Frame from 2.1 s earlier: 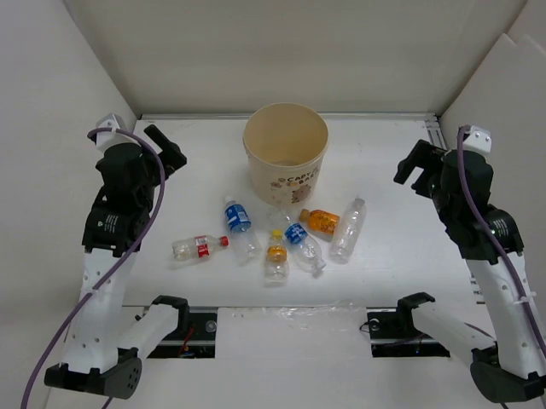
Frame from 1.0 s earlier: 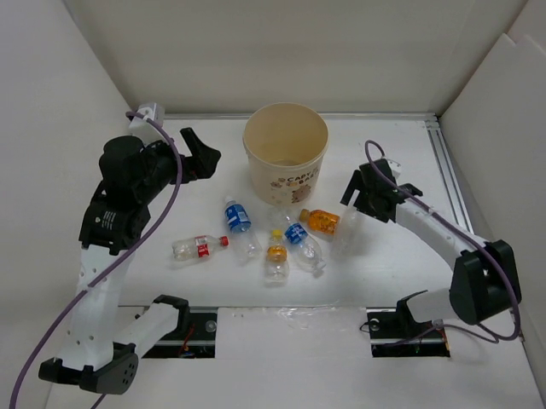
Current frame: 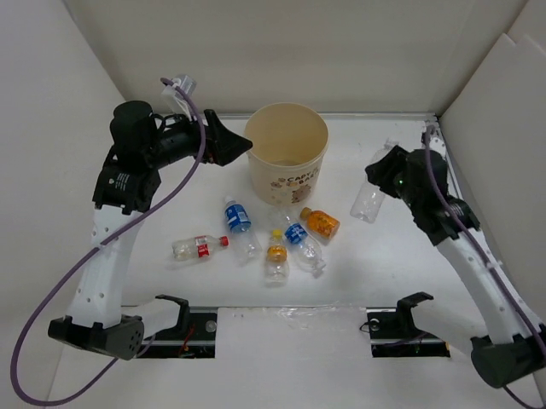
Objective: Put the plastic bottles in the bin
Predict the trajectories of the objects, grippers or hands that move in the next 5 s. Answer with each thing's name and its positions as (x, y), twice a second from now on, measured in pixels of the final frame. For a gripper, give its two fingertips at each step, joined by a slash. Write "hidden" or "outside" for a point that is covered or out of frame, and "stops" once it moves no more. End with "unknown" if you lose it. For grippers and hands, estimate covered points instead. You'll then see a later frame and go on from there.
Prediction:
clear unlabeled bottle: (374, 181) (313, 143) (249, 135) (245, 111) (267, 106) (295, 144) (288, 160) stops
robot's left gripper: (228, 135)/(251, 142) (247, 143)/(260, 157) (251, 142)/(262, 155) (249, 114)/(255, 117) (256, 102)/(271, 102) (268, 104)/(289, 107) (241, 93)/(265, 104) (240, 109)/(264, 123) (237, 111)/(261, 126) stops
robot's right gripper: (368, 168)/(382, 175) (262, 129)/(271, 126) (229, 129)/(236, 125) (286, 103)/(302, 101) (337, 174)/(365, 173) (324, 230)/(354, 226) (319, 232)/(347, 222) (313, 229)/(337, 215) (315, 228)/(328, 220) (314, 231)/(327, 223) (324, 226)/(338, 220)

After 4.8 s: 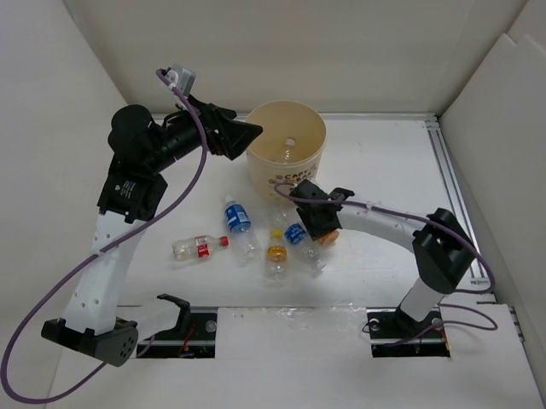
small orange bottle: (322, 228) (329, 213) (334, 229) (331, 233) (326, 200) (304, 153) (274, 153) (269, 126) (279, 88) hidden hidden
robot's left gripper: (237, 112)/(261, 126) (241, 116)/(265, 128) (241, 116)/(265, 127) (238, 118)/(263, 130) (240, 119)/(264, 132) (263, 132)/(275, 153) (266, 137)/(275, 157) (266, 122)/(272, 127) (273, 86)/(282, 85) (265, 97)/(288, 95) (231, 109)/(259, 109)
robot's right gripper: (320, 233)/(333, 225) (328, 215)/(343, 210) (333, 230)/(345, 227) (323, 244)/(343, 238) (322, 224)/(345, 219) (290, 164)/(309, 154) (252, 181)/(267, 166) (265, 177)/(290, 157) (308, 212)/(337, 199) (298, 251)/(323, 240) (296, 250)/(303, 248)

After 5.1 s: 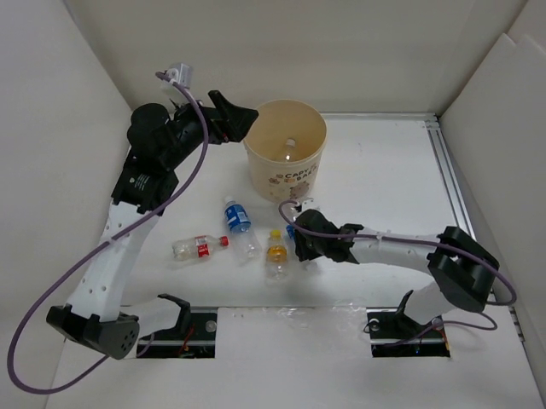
blue-label bottle: (299, 237) (298, 210) (282, 175) (271, 146) (277, 120) (274, 139) stops
yellow-capped bottle: (276, 256) (276, 256) (276, 256) (276, 256) (277, 257) (283, 261) (286, 258) (302, 227) (286, 206) (283, 188) (282, 165)
robot's left gripper: (228, 111)/(256, 111) (245, 137)/(269, 142) (261, 144)/(277, 154) (262, 112)/(271, 113) (259, 89)/(283, 86) (240, 86)/(266, 85) (218, 113)/(246, 112) (258, 161)/(275, 163) (267, 164)/(278, 172) (268, 169)/(275, 174) (267, 160)/(271, 162)
robot's right gripper: (297, 252)/(308, 248) (296, 232)/(309, 227) (273, 204)/(285, 197) (271, 196)/(302, 183) (288, 235)/(316, 224) (271, 260)/(298, 251) (272, 268)/(290, 263) (293, 225)/(310, 219) (275, 209)/(289, 198) (267, 195)/(282, 183) (259, 192)/(281, 175)

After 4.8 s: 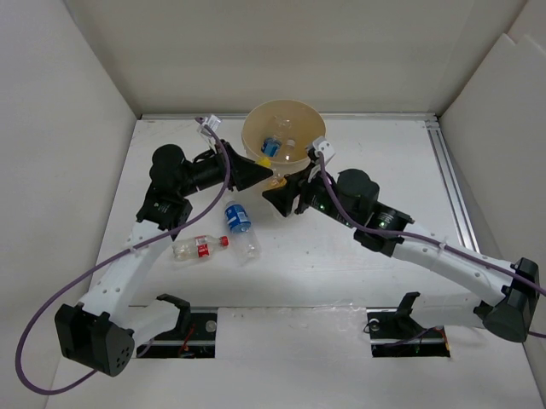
yellow-capped bottle: (281, 184) (283, 132) hidden hidden hidden hidden hidden hidden hidden hidden hidden
blue-label bottle: (241, 228) (241, 228) (241, 228) (240, 227) (249, 223) (255, 209) (255, 189) (253, 136) (273, 119) (299, 136) (303, 136)
robot's left gripper: (269, 168)/(272, 170) (265, 112)/(270, 113) (262, 102)/(283, 98) (207, 99)/(237, 89) (201, 151)/(231, 143) (225, 178)/(251, 174) (243, 184)/(257, 182) (248, 131)/(254, 129) (260, 111)/(278, 105) (226, 125)/(251, 110) (191, 223)/(201, 192)
robot's right gripper: (263, 192)/(278, 180) (280, 186)/(306, 172) (294, 206)/(320, 192) (241, 251)/(265, 235) (236, 249)/(255, 238) (254, 219)/(275, 209) (245, 222)/(262, 209) (268, 213)/(292, 198) (304, 231)/(327, 219) (307, 236)/(331, 222) (298, 241)/(322, 224)

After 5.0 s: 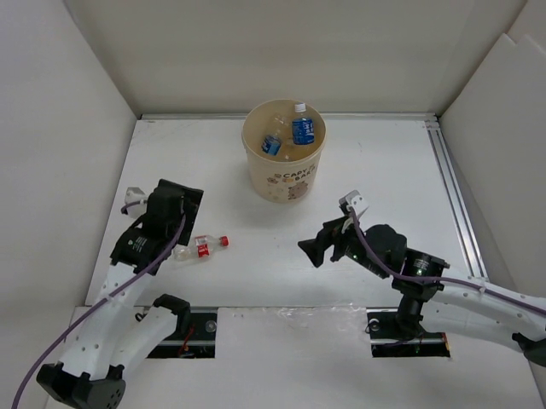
red-label bottle: (200, 247) (200, 247) (200, 247) (201, 233) (206, 197) (210, 185) (211, 182) (245, 127) (274, 105) (270, 154) (270, 155)
robot's left gripper: (191, 223)/(201, 192) (191, 265)/(198, 233) (188, 266)/(192, 235) (183, 251)/(184, 234) (182, 189)/(192, 174) (196, 171)/(212, 165) (196, 167)/(213, 163) (141, 147)/(169, 125) (161, 148)/(189, 129) (159, 144)/(191, 128) (122, 160)/(157, 141)
robot's right gripper: (298, 241)/(322, 224) (292, 255)/(311, 233) (287, 266)/(301, 241) (286, 265)/(299, 239) (266, 263)/(279, 235) (220, 225)/(238, 200) (196, 205)/(207, 194) (232, 139)/(246, 133) (256, 108)/(280, 99) (275, 108)/(309, 100) (363, 159)/(402, 156)

